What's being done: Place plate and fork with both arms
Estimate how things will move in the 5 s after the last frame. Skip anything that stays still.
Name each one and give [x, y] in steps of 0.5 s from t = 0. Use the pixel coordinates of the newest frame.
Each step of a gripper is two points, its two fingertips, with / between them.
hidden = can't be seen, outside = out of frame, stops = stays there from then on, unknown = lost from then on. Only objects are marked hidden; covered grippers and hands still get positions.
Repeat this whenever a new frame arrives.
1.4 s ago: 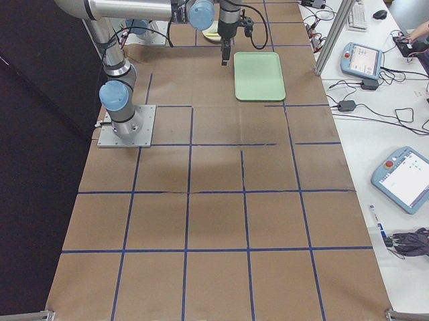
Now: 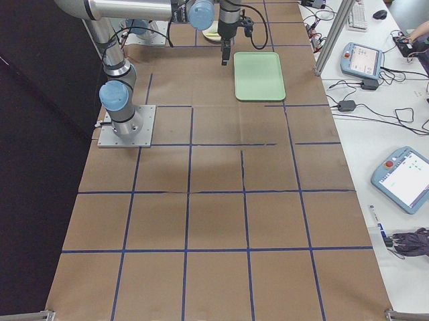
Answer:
robot's left gripper: outside outside outside/[219, 1] outside/[216, 5] [223, 8]/[221, 15] [223, 13]/[220, 18] [223, 16]/[219, 20] [223, 19]/[220, 23] [223, 22]/[222, 24] stops

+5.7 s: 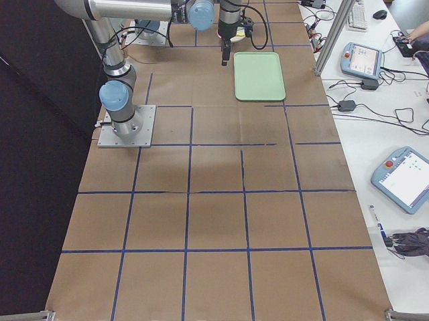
cream round plate: [233, 31] [245, 36] [254, 50] [257, 58] [259, 64] [261, 69] stops
yellow plastic fork: [233, 35] [245, 40] [254, 55] [257, 63] [259, 69] [261, 74] stops
pale green spoon: [233, 30] [245, 35] [254, 49] [257, 56] [259, 62] [261, 68] stops
robot's left gripper: [236, 21]/[236, 21] [246, 27]/[246, 27] [256, 39]/[256, 40] [263, 51]/[263, 51] [263, 56]/[263, 57] [261, 58]/[261, 58] [261, 58]/[261, 59] [261, 51]/[260, 54] [251, 14]/[248, 20] outside outside
robot's right gripper: [224, 52]/[224, 65] [224, 52]/[224, 65] [224, 52]/[224, 65] [224, 52]/[224, 65] [224, 52]/[224, 65] [224, 52]/[224, 65] [224, 52]/[224, 65] [224, 52]/[224, 65] [224, 52]/[224, 65] [227, 50]/[227, 64] [234, 49]/[235, 62]

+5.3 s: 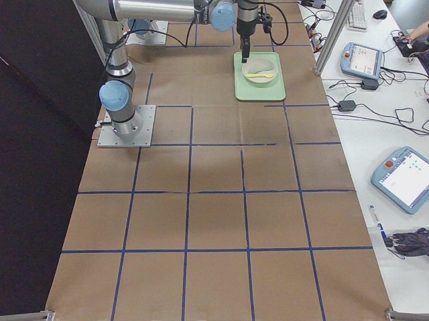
robot's right gripper: [242, 49]/[244, 62] [257, 47]/[258, 59] [265, 48]/[266, 59] [264, 56]/[264, 66] [261, 64]/[261, 72] [259, 69]/[259, 75] [258, 72]/[258, 78] [259, 74]/[259, 79] [259, 74]/[259, 78] [260, 75]/[260, 77] [261, 71]/[261, 73]

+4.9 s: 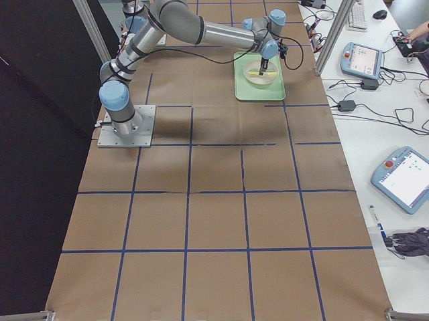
yellow plastic fork: [263, 73] [264, 66] [264, 72] [263, 87] [263, 92] [262, 94] stops
robot's right gripper: [261, 72]/[261, 74] [263, 65]/[262, 67] [262, 70]/[262, 72] [261, 87]/[261, 90] [260, 94]/[260, 96] [261, 92]/[261, 97] [262, 79]/[263, 91] [248, 69]/[250, 82] [232, 54]/[233, 68] [233, 51]/[234, 65] [233, 51]/[234, 64]

